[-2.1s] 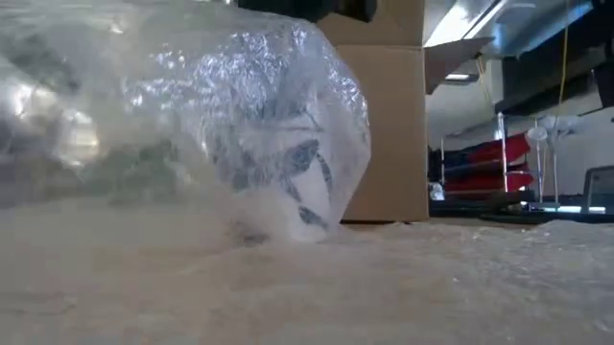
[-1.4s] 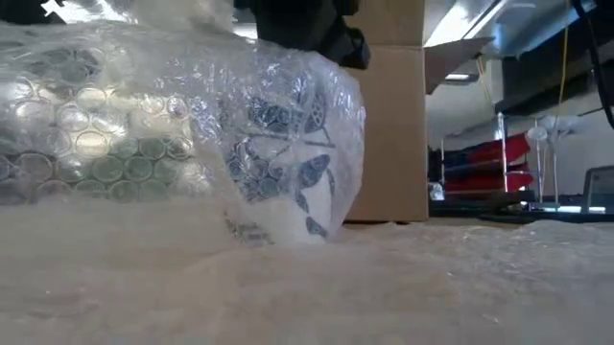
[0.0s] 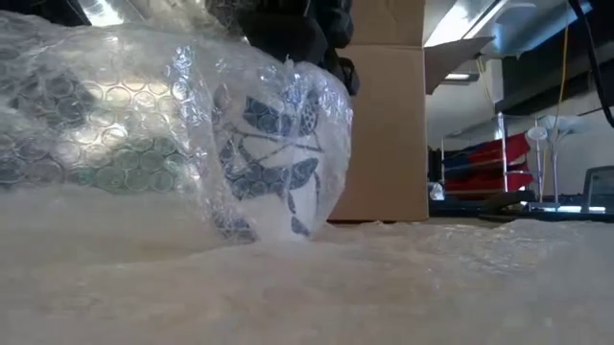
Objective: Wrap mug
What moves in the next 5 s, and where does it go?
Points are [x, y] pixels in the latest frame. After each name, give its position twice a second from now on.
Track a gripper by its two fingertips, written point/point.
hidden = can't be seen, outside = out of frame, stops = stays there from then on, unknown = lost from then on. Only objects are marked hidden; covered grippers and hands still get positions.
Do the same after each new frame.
left gripper: [69, 127]/[95, 103] [27, 145]/[62, 125] [23, 172]/[59, 156] [36, 172]/[72, 161] [48, 136]/[81, 124] [59, 94]/[88, 77] [88, 78]/[111, 65] [102, 79]/[124, 66] [101, 87]/[122, 76] [103, 93]/[124, 81] [108, 98]/[129, 84]
right gripper: [215, 98]/[228, 105] [213, 99]/[227, 106] [213, 99]/[226, 106] [213, 99]/[226, 106] [213, 99]/[226, 106] [213, 99]/[226, 106] [209, 100]/[222, 107] [229, 104]/[244, 111] [254, 106]/[270, 111] [265, 103]/[280, 107] [267, 96]/[283, 100]

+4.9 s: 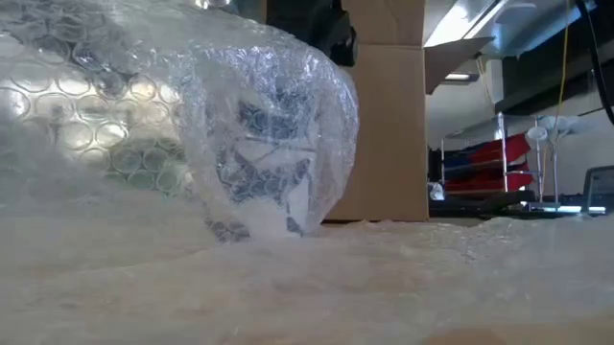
white mug with blue pattern: [260, 163] [254, 159] [248, 155] [253, 156] [260, 157] [260, 157] [261, 158] stops
left gripper: [107, 98]/[129, 84] [109, 98]/[131, 81] [111, 98]/[133, 78] [121, 89]/[144, 69] [147, 79]/[168, 61] [188, 77]/[207, 62] [217, 76]/[235, 62] [226, 73]/[244, 59] [234, 71]/[252, 56] [229, 77]/[248, 61] [203, 96]/[224, 81]
right gripper: [271, 100]/[286, 103] [255, 84]/[270, 88] [239, 68]/[253, 72] [251, 67]/[264, 70] [262, 72]/[276, 75] [255, 72]/[268, 76] [257, 70]/[270, 74] [255, 63]/[268, 66] [254, 56]/[266, 58] [256, 64]/[268, 66] [261, 95]/[276, 98]

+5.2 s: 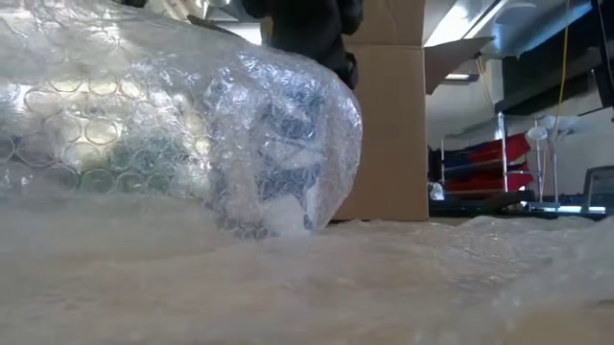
white mug with blue pattern: [266, 160] [270, 160] [270, 160] [270, 160] [273, 160] [276, 160] [303, 161] [323, 161] stops
clear bubble wrap sheet: [246, 201] [248, 205] [248, 205] [248, 206] [249, 206] [249, 206] [256, 202] [260, 198] [261, 195] stops
left gripper: [192, 103]/[215, 88] [198, 115]/[220, 98] [198, 115]/[220, 98] [188, 113]/[211, 96] [175, 144]/[209, 128] [161, 176]/[207, 160] [163, 183]/[215, 173] [189, 176]/[234, 167] [209, 146]/[244, 135] [204, 112]/[236, 99] [206, 114]/[240, 100]
right gripper: [264, 107]/[279, 111] [224, 92]/[240, 102] [219, 96]/[234, 105] [221, 96]/[236, 105] [225, 97]/[240, 106] [229, 98]/[245, 107] [256, 103]/[271, 111] [281, 106]/[296, 113] [293, 107]/[309, 113] stops

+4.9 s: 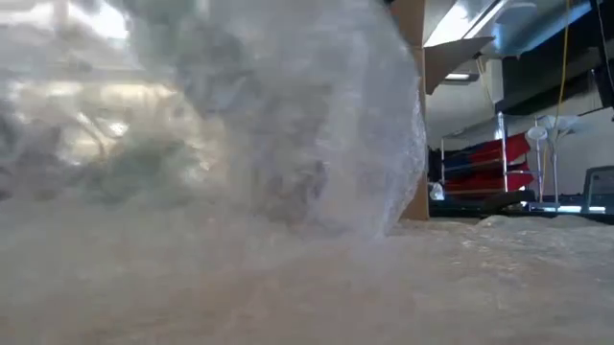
white mug with blue pattern: [326, 161] [326, 161] [326, 161] [326, 160] [320, 159] [317, 158] stops
clear bubble wrap sheet: [262, 193] [262, 193] [262, 193] [261, 194] [258, 195] [255, 196] [254, 196] [252, 195] stops
left gripper: [206, 115]/[240, 101] [206, 110]/[240, 96] [206, 105]/[240, 92] [208, 110]/[240, 96] [209, 113]/[239, 97] [127, 112]/[161, 91] [17, 117]/[58, 89] [13, 135]/[52, 114] [10, 153]/[46, 139] [11, 155]/[46, 139] [29, 129]/[59, 114]
right gripper: [296, 107]/[312, 113] [297, 110]/[314, 116] [299, 113]/[315, 118] [295, 112]/[312, 118] [278, 110]/[295, 116] [264, 108]/[280, 113] [256, 105]/[272, 111] [250, 103]/[266, 110] [244, 102]/[259, 109] stops

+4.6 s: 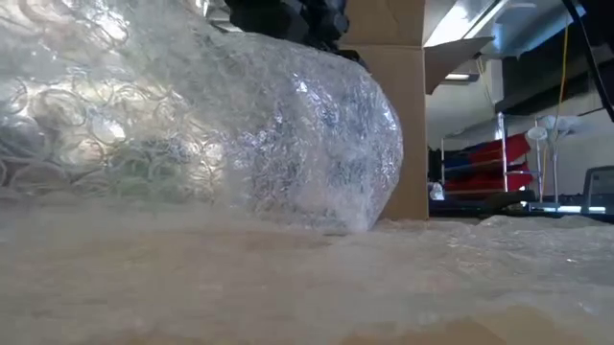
left gripper: [11, 155]/[46, 139] [33, 123]/[63, 108] [55, 90]/[79, 77] [77, 58]/[96, 46] [129, 46]/[149, 36] [200, 86]/[217, 71] [207, 92]/[226, 75] [200, 105]/[223, 86] [202, 103]/[225, 84] stops
right gripper: [244, 102]/[259, 109] [244, 102]/[259, 110] [244, 103]/[259, 111] [244, 103]/[259, 111] [251, 105]/[267, 111] [271, 103]/[286, 109] [271, 100]/[286, 105] [267, 96]/[282, 102] [264, 85]/[291, 91] [261, 75]/[299, 81] [249, 67]/[291, 79]

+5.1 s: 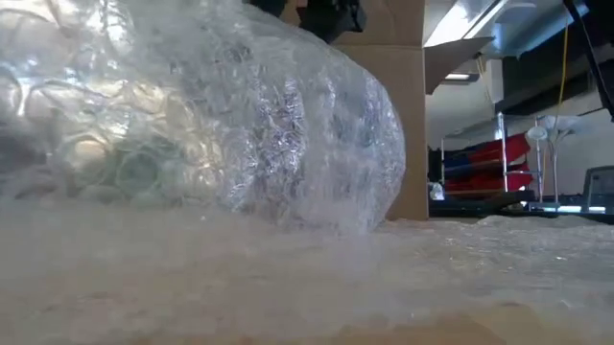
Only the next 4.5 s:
left gripper: [201, 102]/[226, 84] [201, 102]/[226, 84] [200, 104]/[225, 87] [200, 105]/[224, 88] [203, 107]/[228, 90] [194, 120]/[225, 102] [197, 118]/[229, 101] [204, 113]/[234, 96] stops
right gripper: [246, 65]/[288, 79] [240, 65]/[282, 77] [263, 57]/[301, 71] [317, 20]/[352, 49] outside outside outside outside outside outside

